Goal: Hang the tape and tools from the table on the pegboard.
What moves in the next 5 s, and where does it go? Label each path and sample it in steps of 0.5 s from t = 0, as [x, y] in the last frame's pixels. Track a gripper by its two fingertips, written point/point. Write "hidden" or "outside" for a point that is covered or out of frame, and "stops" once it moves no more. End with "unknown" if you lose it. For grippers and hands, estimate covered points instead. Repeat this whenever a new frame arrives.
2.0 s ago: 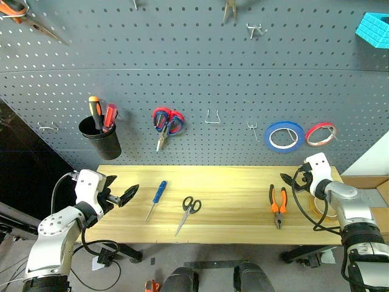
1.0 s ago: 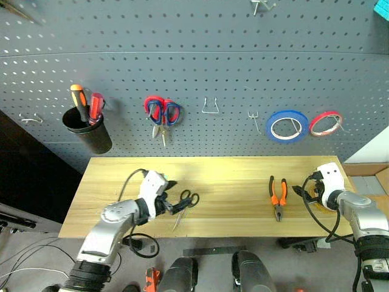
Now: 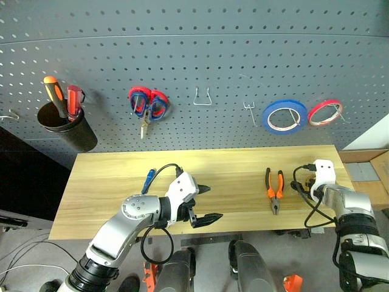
yellow tape roll: [315, 184] [315, 184] [300, 183] [270, 153] [244, 125] [236, 120] [243, 125] [237, 116] [237, 114] [237, 112] [243, 111]
orange-handled pliers: [275, 191] [276, 192] [272, 189] [268, 188] [265, 187] [267, 191] [270, 192] [269, 186] [269, 183] [269, 181] [273, 179]
blue screwdriver: [146, 188] [148, 188] hidden hidden hidden hidden hidden [142, 191] [140, 190] stops
left gripper: [211, 189]/[223, 215] [211, 184]/[224, 211] [207, 155]/[221, 176] [201, 153]/[217, 174] [196, 151]/[213, 173] [193, 150]/[210, 171] [193, 150]/[211, 172] [189, 189]/[202, 213] [187, 189]/[200, 213] [185, 190]/[199, 214] [183, 184]/[198, 209]
right gripper: [291, 184]/[312, 181] [297, 182]/[316, 182] [288, 195]/[294, 190] [258, 168]/[264, 162] [232, 142]/[238, 136] [222, 134]/[232, 128] [230, 168]/[250, 152] [263, 190]/[280, 186] [261, 186]/[279, 182] [260, 181]/[278, 179] [267, 178]/[277, 178]

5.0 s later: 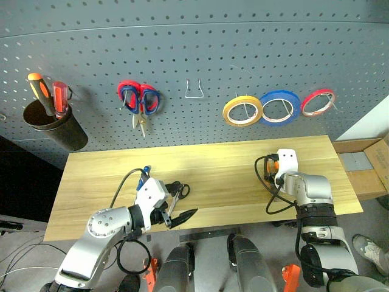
yellow tape roll: [243, 111] [238, 112] hidden hidden [246, 119] stops
orange-handled pliers: [273, 179] [212, 167] [190, 67] [200, 57] [198, 71] [204, 91] stops
left gripper: [183, 184]/[198, 209] [160, 144]/[184, 161] [152, 134]/[180, 148] [154, 136]/[182, 150] [153, 138]/[181, 151] [153, 139]/[181, 152] [156, 171]/[179, 182] [162, 195]/[182, 204] [164, 198]/[186, 206] [166, 202]/[190, 208] [169, 200]/[178, 203]
right gripper: [267, 178]/[277, 178] [207, 178]/[218, 158] [177, 81]/[198, 63] [187, 64]/[210, 53] [187, 77]/[208, 65] [184, 93]/[215, 79] [200, 154]/[221, 138] [211, 205]/[223, 184] [211, 207]/[224, 185] [211, 209]/[224, 187] [213, 206]/[227, 185]

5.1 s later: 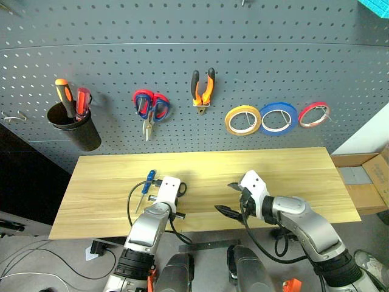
orange-handled pliers: [202, 91] [207, 90] [210, 90] [210, 91] [210, 92] [210, 92] [207, 93] [210, 93] [208, 93] [207, 93] [211, 94]
black-handled scissors: [174, 198] [164, 175] [161, 145] [154, 129] [149, 122] [156, 116] [153, 117] [156, 117] stops
left gripper: [170, 200]/[175, 202] [160, 179]/[165, 180] [157, 147]/[164, 149] [151, 132]/[158, 134] [146, 127]/[153, 129] [153, 122]/[160, 124] [143, 127]/[159, 131] [129, 187]/[150, 192] [135, 188]/[154, 191] [134, 182]/[139, 183] [124, 156]/[131, 157]
right gripper: [214, 206]/[227, 185] [193, 184]/[204, 156] [179, 176]/[189, 142] [174, 170]/[183, 133] [171, 164]/[181, 127] [170, 163]/[180, 126] [171, 162]/[182, 125] [174, 172]/[182, 135] [175, 174]/[183, 137] [172, 177]/[181, 139] [169, 186]/[174, 145]

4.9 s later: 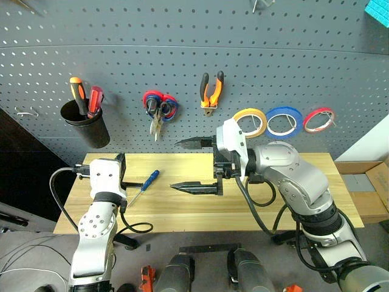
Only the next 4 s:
blue screwdriver: [143, 189] [144, 189] [141, 187] [139, 189] [142, 193] [107, 119] [56, 50] [71, 82] [81, 111]
left gripper: [119, 153]/[124, 153] [141, 169]/[161, 174] [136, 182]/[157, 188] [139, 183]/[159, 189] [140, 189]/[146, 192] [105, 114]/[114, 115] [44, 41]/[62, 40] [58, 69]/[77, 69] [58, 80]/[89, 83]
right gripper: [169, 186]/[174, 144] [169, 186]/[174, 146] [173, 184]/[180, 146] [176, 184]/[184, 147] [174, 183]/[182, 145] [167, 186]/[170, 145] [155, 152]/[165, 115] [156, 131]/[170, 99] [155, 132]/[170, 100]

